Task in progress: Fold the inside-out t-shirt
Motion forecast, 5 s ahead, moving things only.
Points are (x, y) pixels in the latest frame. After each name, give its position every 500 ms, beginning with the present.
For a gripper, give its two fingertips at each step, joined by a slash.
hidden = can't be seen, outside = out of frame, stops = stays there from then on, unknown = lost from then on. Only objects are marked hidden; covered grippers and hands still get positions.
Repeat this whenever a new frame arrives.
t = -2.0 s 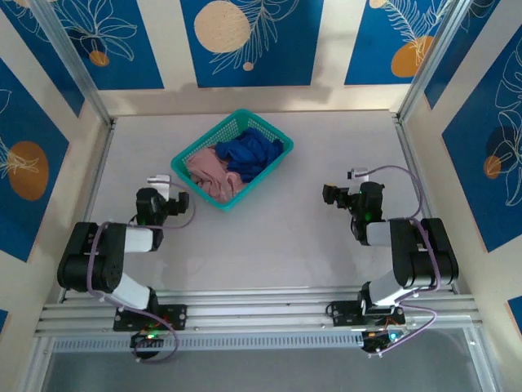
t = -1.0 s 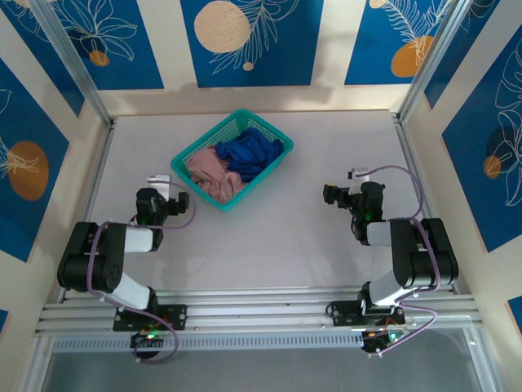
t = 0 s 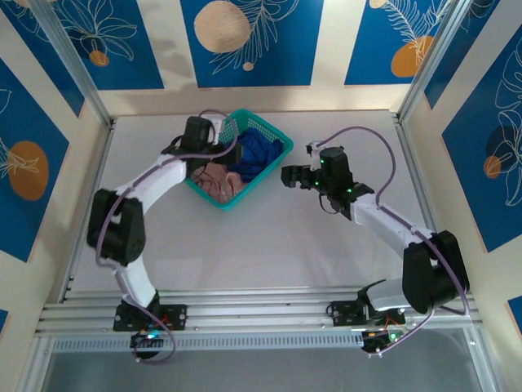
blue t-shirt: (249, 154) (269, 119) (290, 84) (307, 85) (320, 138) (333, 190) (336, 201) stops
teal plastic basket: (232, 159) (232, 159) (232, 159) (232, 159) (232, 159) (232, 159) (200, 154) (161, 149) (134, 145) (122, 139) (122, 139)
pink garment: (218, 172) (218, 172) (218, 172) (218, 172) (218, 172) (218, 172) (188, 167) (154, 161) (133, 156) (122, 152) (122, 152)
robot's left gripper: (212, 149)/(238, 151) (247, 146)/(252, 147) (249, 80)/(252, 80) (314, 83)/(316, 84) (291, 152)/(312, 166) (252, 157)/(269, 171) (251, 170)/(259, 175) (188, 155)/(193, 157) (174, 140)/(178, 141) (153, 129)/(167, 131) (219, 134)/(237, 136)
robot's right gripper: (286, 170)/(312, 167) (290, 173)/(316, 171) (307, 167)/(335, 167) (350, 144)/(383, 149) (356, 157)/(389, 163) (333, 163)/(362, 167) (332, 165)/(361, 168) (326, 165)/(354, 168) (320, 167)/(348, 169) (327, 171)/(355, 176) (340, 185)/(358, 190)

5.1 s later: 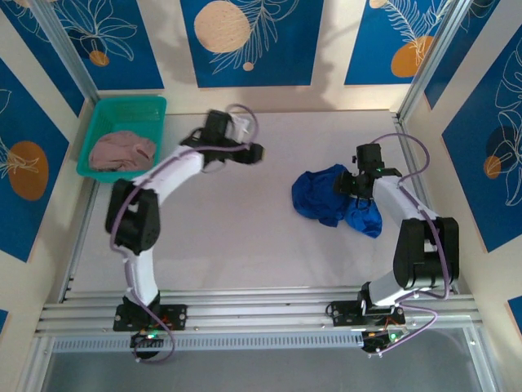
blue t-shirt: (336, 201) (336, 197) (330, 185) (291, 152) (284, 142) (294, 165) (253, 203) (249, 202) (251, 201) (255, 198) (260, 195)
robot's left gripper: (243, 149)/(260, 152) (289, 192)/(300, 196) (302, 192)/(302, 192) (228, 93)/(228, 93) (230, 106)/(230, 106) (234, 128)/(234, 128) (199, 185)/(199, 185) (199, 184)/(199, 184) (199, 174)/(199, 174) (182, 151)/(182, 151) (210, 192)/(234, 196)
robot's right gripper: (339, 187)/(355, 191) (340, 183)/(355, 185) (345, 169)/(347, 169) (349, 109)/(351, 109) (353, 104)/(355, 104) (306, 64)/(315, 62) (284, 191)/(302, 187) (292, 241)/(308, 239) (323, 176)/(323, 176) (343, 135)/(344, 135) (310, 164)/(310, 164)

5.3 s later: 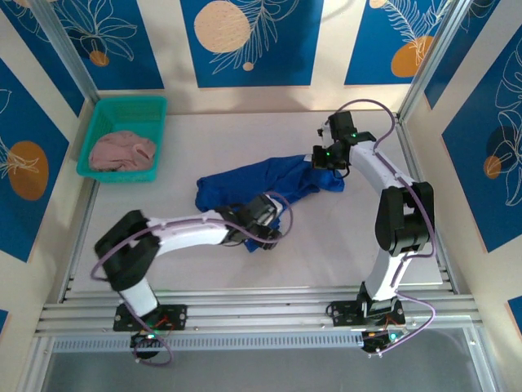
blue t-shirt: (263, 193) (263, 193) (263, 193) (263, 193) (263, 193) (260, 182) (281, 150) (279, 154) (260, 174) stops
robot's left gripper: (255, 222)/(273, 235) (274, 212)/(282, 219) (269, 212)/(276, 219) (270, 216)/(277, 223) (263, 196)/(263, 196) (206, 154)/(206, 154) (202, 80)/(202, 80) (176, 78)/(178, 77) (148, 173)/(172, 166) (205, 230)/(227, 230) (215, 233)/(226, 234)
robot's right gripper: (315, 164)/(315, 164) (317, 167)/(317, 167) (319, 166)/(320, 166) (319, 167)/(319, 167) (320, 162)/(320, 162) (328, 145)/(329, 145) (367, 85)/(367, 85) (289, 107)/(290, 107) (241, 233)/(252, 228) (332, 193)/(347, 199) (332, 210)/(342, 215)

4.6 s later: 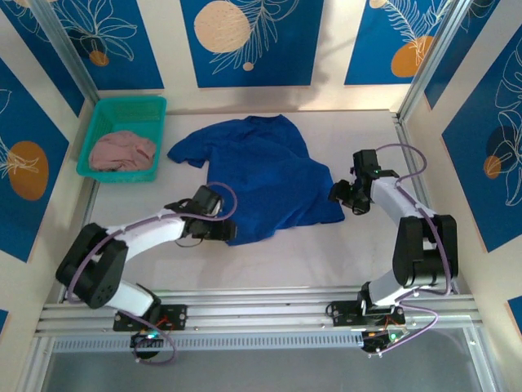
blue t-shirt: (258, 177) (258, 177) (259, 159) (265, 164) (269, 168) (267, 171) (264, 174) (264, 177) stops
robot's left gripper: (210, 232)/(231, 233) (216, 233)/(222, 233) (220, 173)/(220, 173) (173, 89)/(173, 89) (173, 52)/(173, 52) (153, 76)/(153, 76) (211, 229)/(224, 232) (294, 227)/(304, 243) (309, 243)/(312, 252) (306, 241)/(306, 241) (298, 217)/(298, 217)
robot's right gripper: (333, 198)/(348, 205) (333, 212)/(338, 214) (338, 159)/(339, 159) (407, 94)/(408, 94) (376, 48)/(376, 48) (370, 49)/(370, 49) (341, 192)/(343, 193) (349, 180)/(360, 185) (350, 184)/(361, 189) (346, 187)/(357, 193) (321, 209)/(331, 213)

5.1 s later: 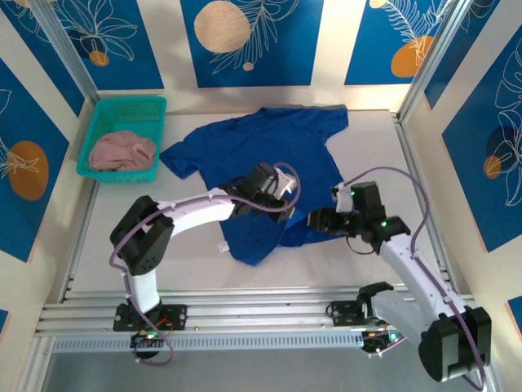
blue t-shirt: (263, 178) (262, 172) (261, 167) (263, 171) (262, 178) (255, 185) (254, 185) (248, 175) (245, 169) (248, 167) (255, 166)
robot's left gripper: (292, 211)/(292, 211) (285, 172)/(285, 172) (287, 163)/(287, 163) (292, 159)/(292, 159) (310, 133)/(310, 133) (295, 130)/(295, 130) (296, 131)/(296, 131) (296, 99)/(296, 99) (285, 105)/(285, 105) (249, 100)/(249, 100) (182, 121)/(182, 121)
robot's right gripper: (310, 219)/(319, 220) (274, 227)/(283, 223) (263, 205)/(271, 200) (266, 186)/(275, 182) (252, 189)/(265, 182) (256, 200)/(272, 190) (250, 202)/(265, 193) (244, 191)/(261, 182) (251, 192)/(267, 184) (261, 191)/(262, 191) (265, 175)/(266, 175)

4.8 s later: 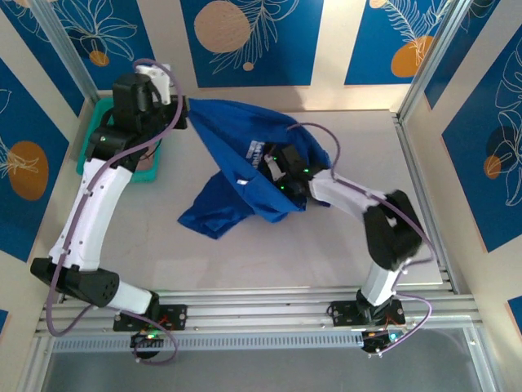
blue t-shirt: (251, 163) (260, 170) (268, 176) (272, 186) (273, 192) (268, 185) (259, 176) (268, 187) (268, 192) (261, 152) (264, 188)
robot's left gripper: (184, 100)/(184, 100) (201, 135)/(201, 135) (197, 168)/(197, 168) (209, 171)/(227, 170) (250, 155)/(264, 159) (244, 156)/(244, 156) (221, 183)/(224, 182) (222, 165)/(236, 163) (267, 163)/(277, 164) (224, 96)/(224, 96) (224, 134)/(224, 134)
robot's right gripper: (270, 191)/(271, 191) (256, 165)/(256, 165) (276, 131)/(276, 131) (278, 141)/(278, 141) (278, 148)/(278, 148) (287, 135)/(287, 135) (290, 117)/(291, 117) (288, 138)/(289, 138) (291, 153)/(292, 153) (318, 148)/(319, 148) (308, 170)/(308, 170)

